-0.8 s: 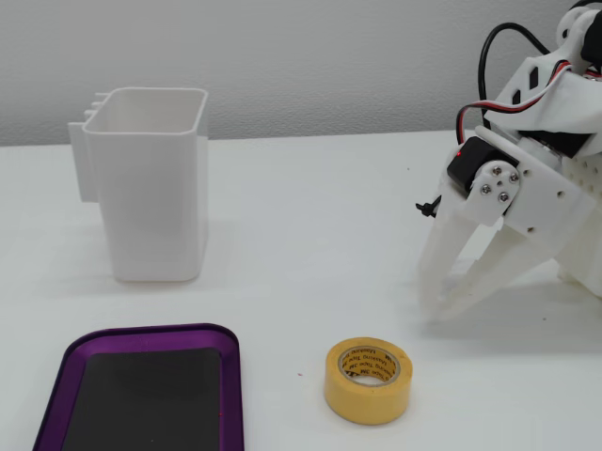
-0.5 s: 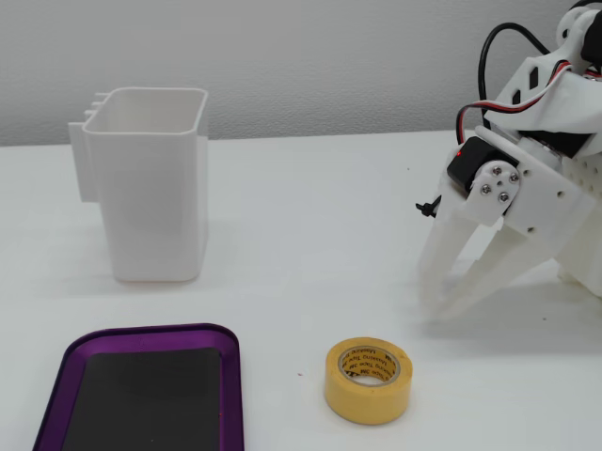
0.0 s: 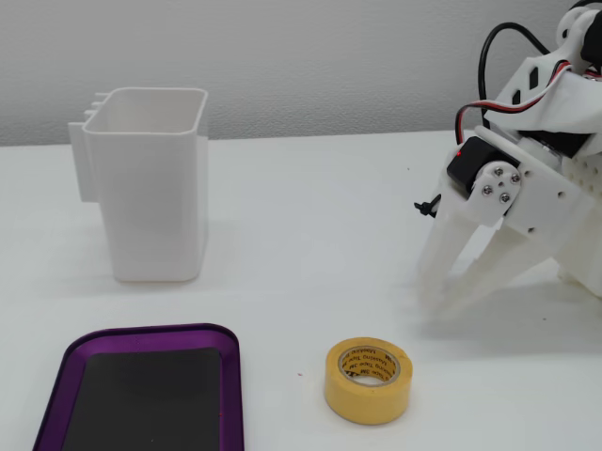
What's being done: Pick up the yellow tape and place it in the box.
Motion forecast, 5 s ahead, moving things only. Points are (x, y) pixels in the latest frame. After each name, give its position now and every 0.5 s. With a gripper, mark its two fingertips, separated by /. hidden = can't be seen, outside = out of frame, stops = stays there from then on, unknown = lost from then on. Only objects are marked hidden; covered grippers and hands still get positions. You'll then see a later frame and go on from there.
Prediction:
yellow tape roll: (369, 381) (369, 381) (369, 381) (369, 381) (381, 371) (277, 229) (198, 245) (151, 302) (133, 348) (114, 393) (103, 421)
white robot gripper: (424, 309)/(435, 317) (397, 260)/(425, 269) (376, 318)/(415, 314) (361, 368)/(407, 356) (390, 374)/(416, 366) (292, 235)/(311, 259) (215, 254)/(233, 282) (193, 271)/(212, 297) (234, 214)/(256, 241) (276, 157)/(300, 185) (318, 159)/(342, 185)

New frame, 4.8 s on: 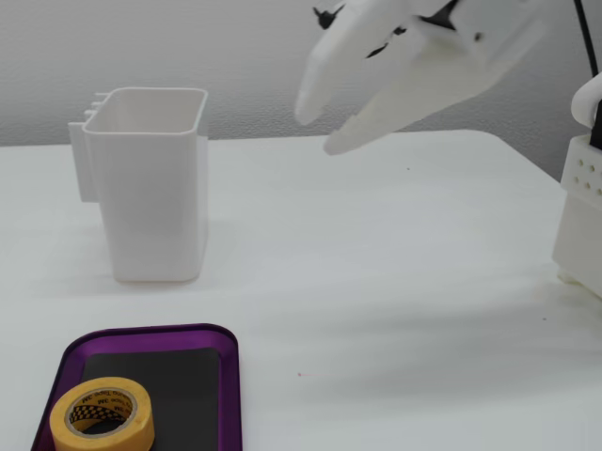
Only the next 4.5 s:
white robot gripper: (301, 122)/(326, 151) (343, 213)/(365, 235) (381, 277)/(396, 292) (399, 290)/(407, 301) stops

